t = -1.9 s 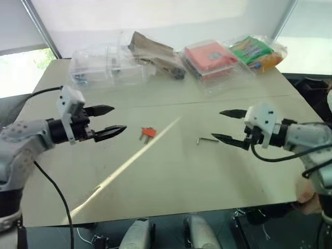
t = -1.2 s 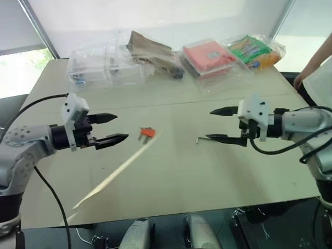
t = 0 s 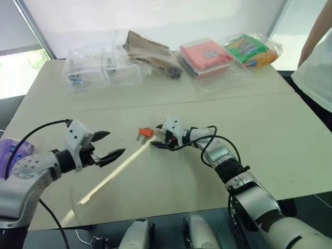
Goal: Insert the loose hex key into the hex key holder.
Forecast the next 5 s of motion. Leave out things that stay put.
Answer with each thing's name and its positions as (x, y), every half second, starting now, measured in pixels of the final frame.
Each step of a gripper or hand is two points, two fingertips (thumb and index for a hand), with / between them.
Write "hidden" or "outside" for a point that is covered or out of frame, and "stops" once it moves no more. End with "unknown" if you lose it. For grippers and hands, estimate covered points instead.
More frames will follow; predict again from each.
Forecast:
orange hex key holder: (146, 134) (146, 134) (145, 134) (155, 110) (154, 103) (152, 103) (153, 104) (152, 104) (146, 105) (148, 106) (154, 113)
left gripper: (126, 149)/(110, 133) (126, 148)/(111, 132) (126, 148)/(110, 130) (142, 115)/(127, 98) (160, 107)/(149, 90) (165, 106)/(156, 90) (164, 104)/(159, 99) (162, 105)/(159, 101) (156, 106)/(153, 102) (157, 107)/(154, 104) (163, 114)/(160, 110)
right gripper: (150, 142)/(156, 127) (147, 140)/(153, 124) (147, 138)/(150, 129) (161, 115)/(161, 105) (162, 108)/(161, 97) (161, 109)/(159, 97) (160, 108)/(159, 96) (161, 113)/(160, 89) (189, 132)/(193, 108) (200, 149)/(204, 131) (196, 137)/(198, 134)
human hand: outside outside (306, 70)/(300, 68) (315, 56)/(311, 54) (307, 69)/(304, 68) outside outside outside outside outside outside

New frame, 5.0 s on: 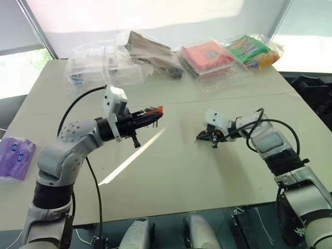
orange hex key holder: (154, 113) (158, 116) (161, 112) (163, 108) (163, 106) (164, 105) (164, 105) (163, 105) stops
silver hex key: (204, 139) (188, 87) (178, 84) (170, 84) (169, 85) (165, 85) stops
left gripper: (163, 114)/(160, 110) (167, 117)/(163, 114) (169, 113)/(166, 110) (172, 108)/(169, 105) (171, 107)/(168, 104) (172, 106)/(169, 103) (172, 106)/(169, 103) (171, 105)/(168, 102) stops
right gripper: (196, 137)/(198, 134) (184, 79)/(186, 78) (175, 75)/(177, 74) (168, 75)/(171, 73) (167, 76)/(170, 75) (163, 75)/(165, 74) (163, 75)/(166, 74) (163, 75)/(166, 74) (163, 76)/(166, 74) (163, 75)/(166, 74) (163, 78)/(171, 73)
human hand: outside outside outside (329, 91)/(325, 89) (298, 91)/(294, 87) (300, 87)/(294, 87) (290, 86)/(284, 86) (290, 86)/(285, 84) (290, 87)/(285, 84) (289, 87)/(285, 85) (298, 90)/(293, 87)

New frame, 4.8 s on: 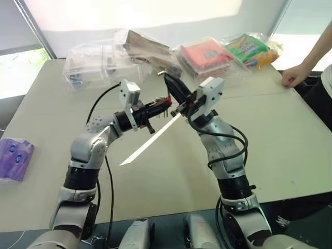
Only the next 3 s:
orange hex key holder: (163, 103) (162, 102) (162, 103) (173, 115) (189, 135) (190, 141) (190, 141)
silver hex key: (166, 85) (166, 89) (166, 97) (177, 118) (193, 139) (194, 144) (195, 144)
left gripper: (172, 103)/(169, 100) (171, 102)/(168, 100) (170, 103)/(167, 100) (181, 115)/(178, 112) (197, 134)/(194, 132) (193, 137)/(187, 131) (179, 141)/(171, 125)
right gripper: (163, 75)/(166, 73) (163, 82)/(178, 74) (174, 93)/(197, 81) (199, 107)/(221, 94) (211, 114)/(233, 100) (210, 117)/(232, 102) (208, 126)/(226, 107)
human hand: (288, 87)/(284, 84) (312, 94)/(307, 91) (327, 99)/(321, 95) outside outside outside outside

